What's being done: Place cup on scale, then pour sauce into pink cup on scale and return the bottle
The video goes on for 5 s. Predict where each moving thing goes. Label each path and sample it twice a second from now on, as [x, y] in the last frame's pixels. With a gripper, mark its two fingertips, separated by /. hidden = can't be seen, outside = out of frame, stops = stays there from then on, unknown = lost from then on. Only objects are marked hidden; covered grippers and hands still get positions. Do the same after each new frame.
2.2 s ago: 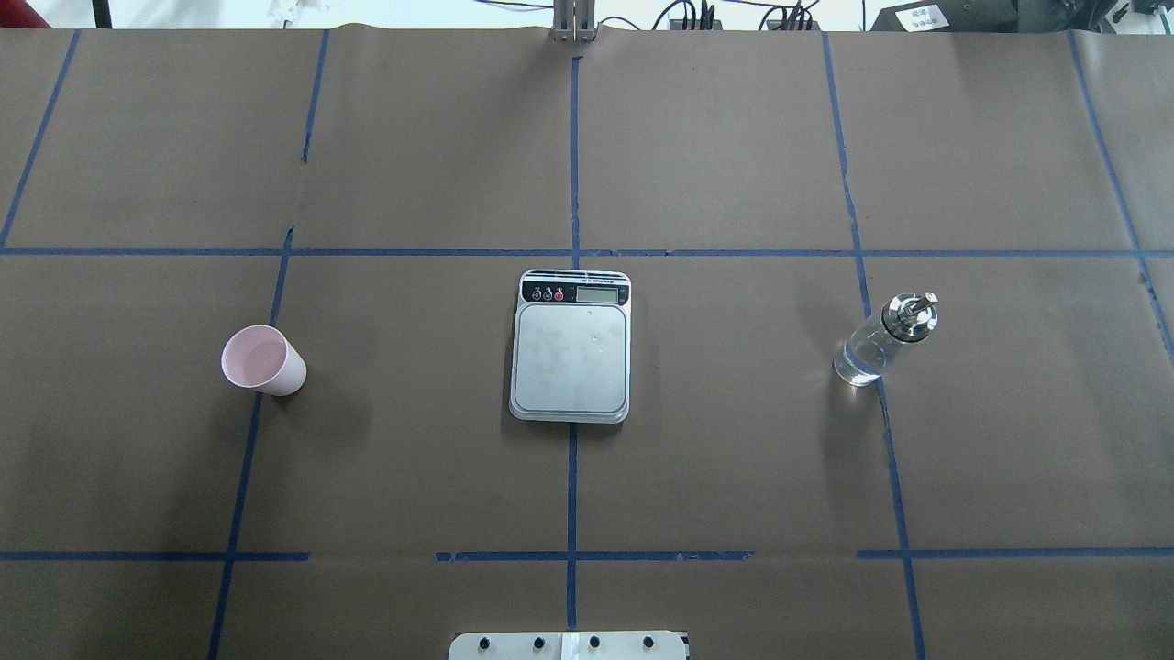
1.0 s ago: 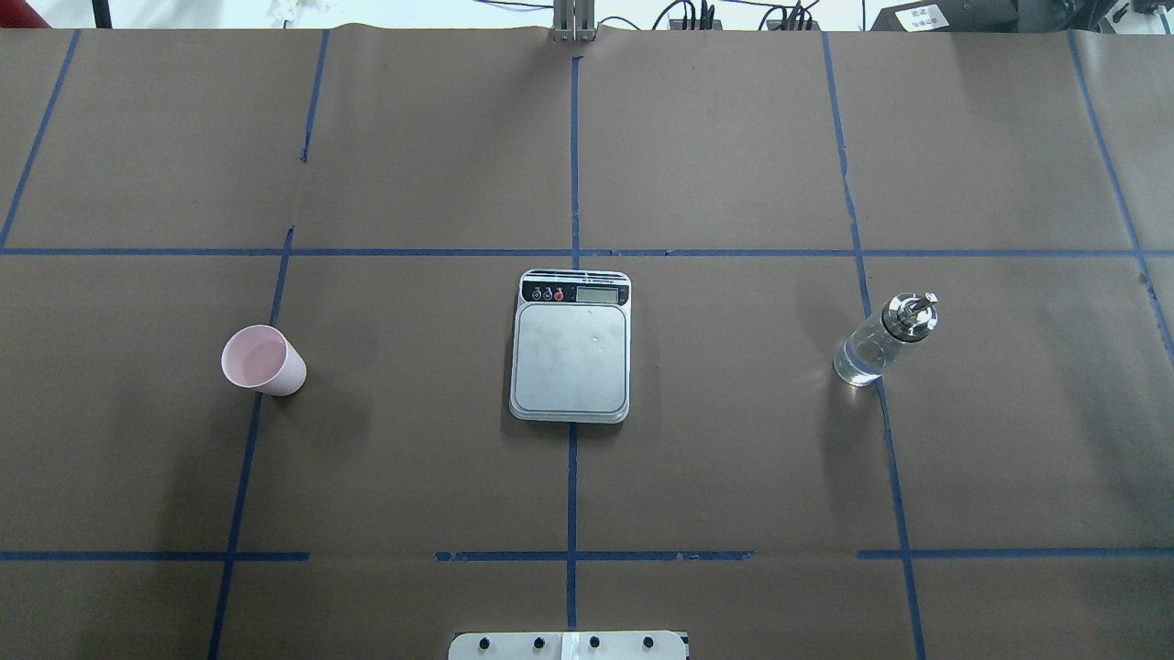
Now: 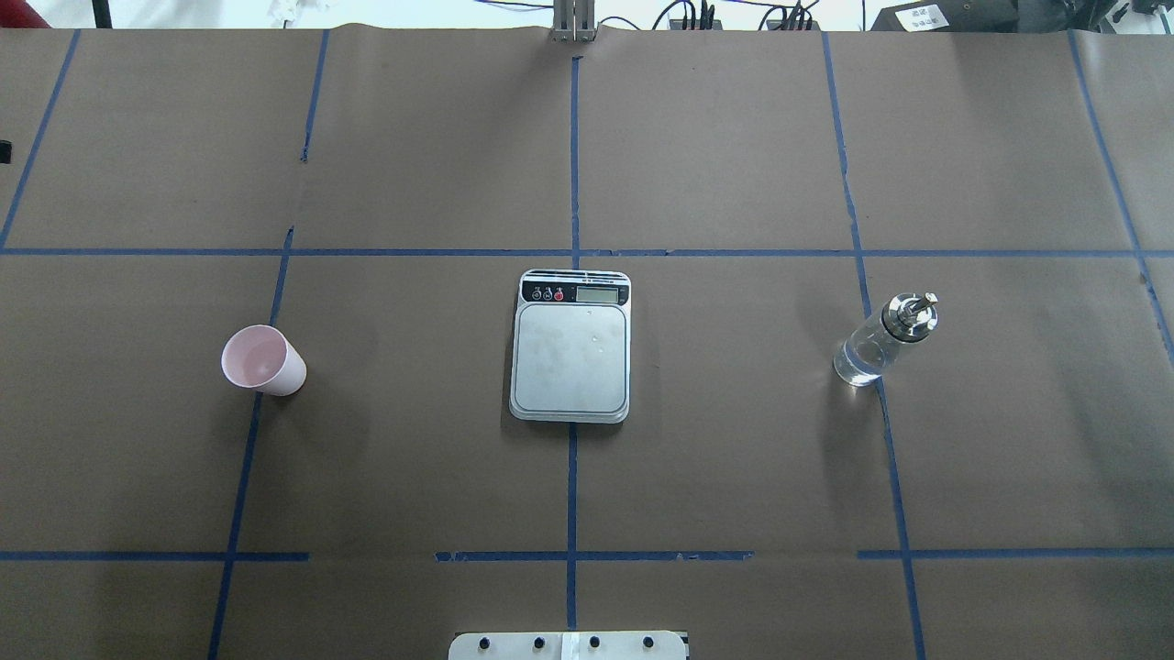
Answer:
pink cup: [264, 361] [264, 361] [264, 361] [264, 361] [266, 358] [267, 355] [305, 327] [418, 300] [528, 307] [564, 317] [566, 328]
left gripper: [9, 148]/[9, 158] [91, 210]/[90, 220] [172, 271]/[171, 281] [253, 332]/[251, 343] [248, 339]/[247, 349] [240, 344]/[240, 353] [279, 318]/[279, 327] [411, 284]/[411, 294] [535, 290]/[535, 300] [578, 301]/[578, 310] [584, 310]/[584, 322]

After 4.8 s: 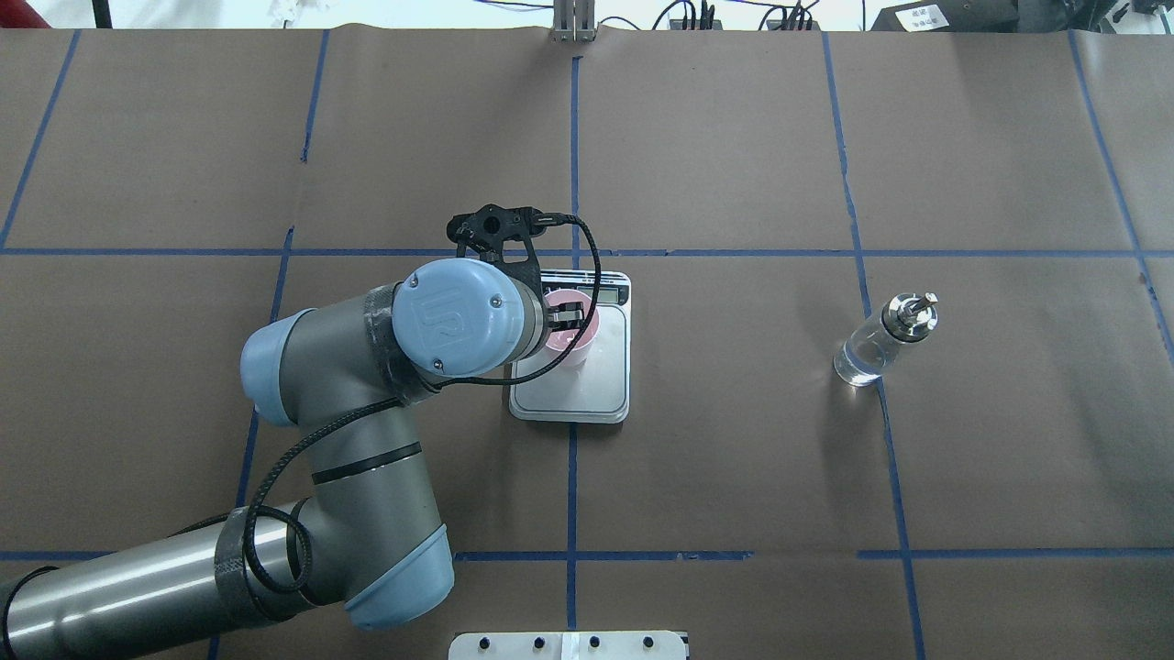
left gripper: [583, 312]/[583, 321] [585, 307]/[585, 324] [538, 298]/[538, 314] [380, 252]/[377, 267] [132, 181]/[124, 197] outside outside outside outside outside outside
right gripper: outside outside outside outside [992, 191]/[1020, 167] [827, 339]/[834, 327] [861, 397]/[857, 377] [857, 393]/[873, 382] [854, 389]/[884, 383] [853, 385]/[893, 381] [840, 370]/[914, 360]

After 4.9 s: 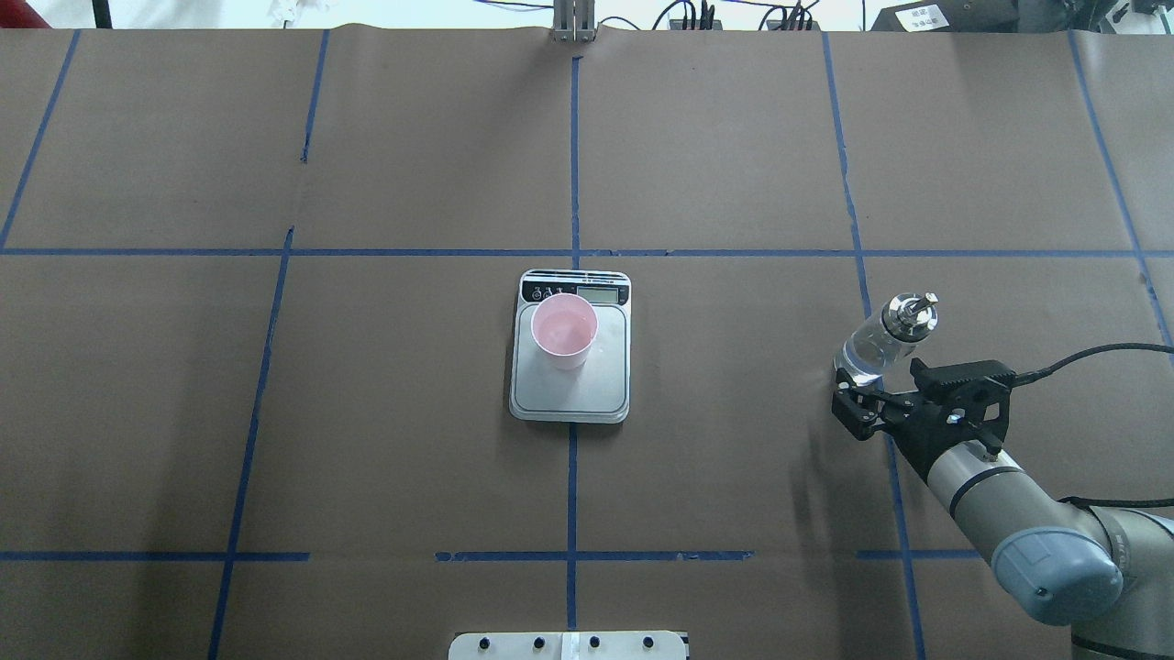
clear glass bottle with metal spout: [884, 341] [884, 341] [884, 341] [883, 339] [879, 333] [879, 321] [847, 294] [794, 281] [741, 267] [699, 257] [703, 254]
right gripper: [840, 370]/[913, 361] [842, 362]/[920, 353] [844, 344]/[922, 340] [845, 333]/[917, 333] [844, 325]/[902, 329] [842, 310]/[901, 319] [810, 282]/[871, 294] [771, 277]/[819, 269] [731, 274]/[766, 244] [699, 271]/[722, 225] [704, 264]/[716, 221]

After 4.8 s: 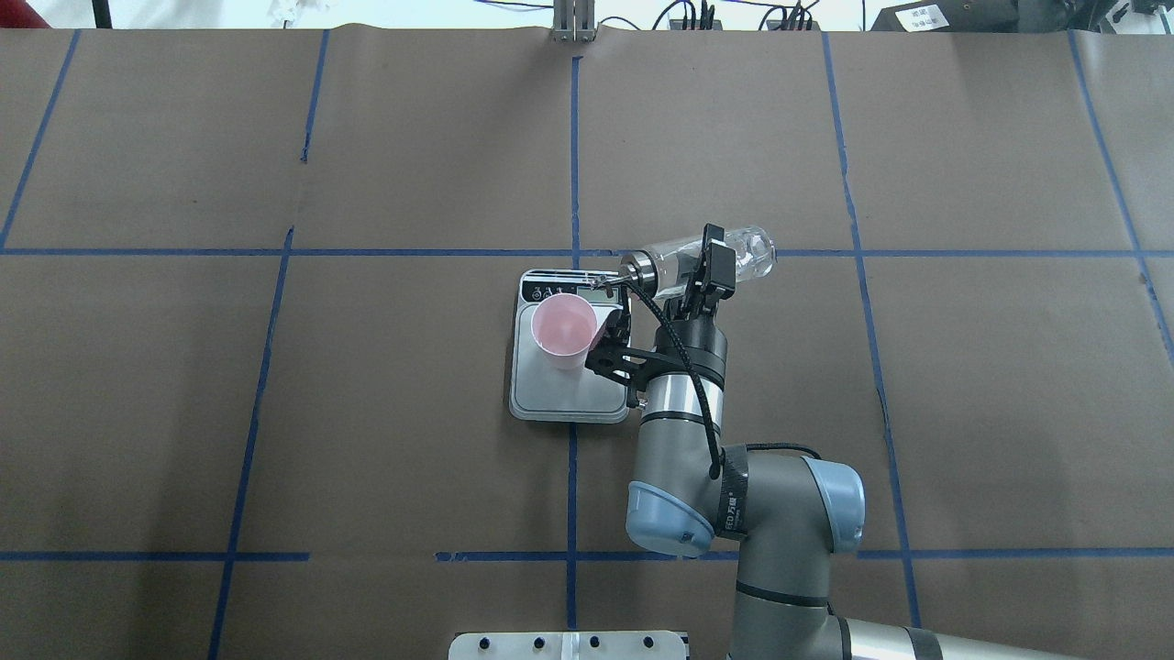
clear glass bottle with metal spout: [699, 259] [709, 247] [704, 243] [698, 242] [693, 248] [693, 248] [693, 249] [692, 251] [688, 254] [685, 261] [687, 279]
right gripper: [701, 269]/[714, 227] [709, 256]/[720, 211] [706, 251]/[715, 206] [701, 249]/[708, 205] [695, 255]/[701, 209] [694, 256]/[700, 211] [694, 256]/[699, 212] [693, 258]/[699, 214] [692, 260]/[699, 217] [684, 268]/[704, 225] [665, 285]/[719, 246]

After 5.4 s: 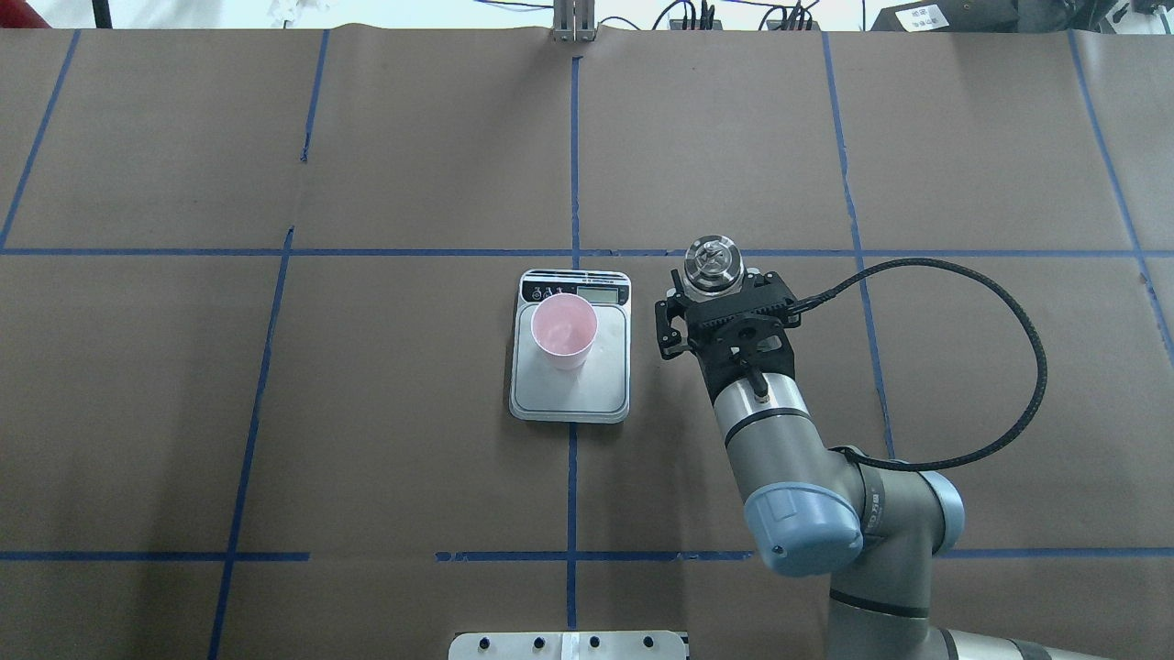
clear glass bottle with metal spout: [710, 282] [798, 293] [856, 315] [883, 324] [890, 327] [886, 332] [879, 339] [875, 343] stops
right gripper: [675, 273]/[739, 269] [755, 282]/[821, 293] [814, 304]/[878, 315] [844, 311]/[905, 323] [853, 313]/[912, 326] [851, 317]/[908, 330] [846, 323]/[903, 336] [843, 326]/[901, 338] [839, 327]/[904, 337] [833, 328]/[909, 334] [829, 334]/[909, 341]

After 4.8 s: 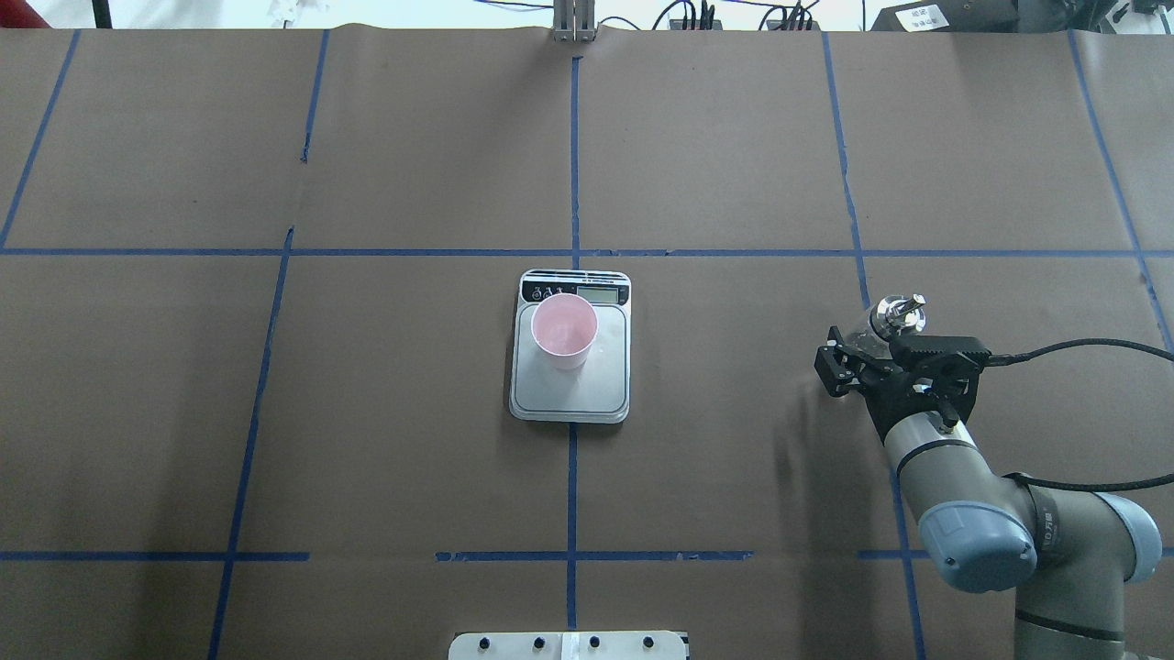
right gripper: [833, 328]/[910, 334] [823, 349]/[908, 354] [822, 394]/[905, 384] [808, 423]/[888, 416] [755, 428]/[839, 423] [735, 347]/[811, 339] [720, 253]/[786, 243] [917, 186]/[942, 173] [1121, 208]/[1127, 195] outside outside

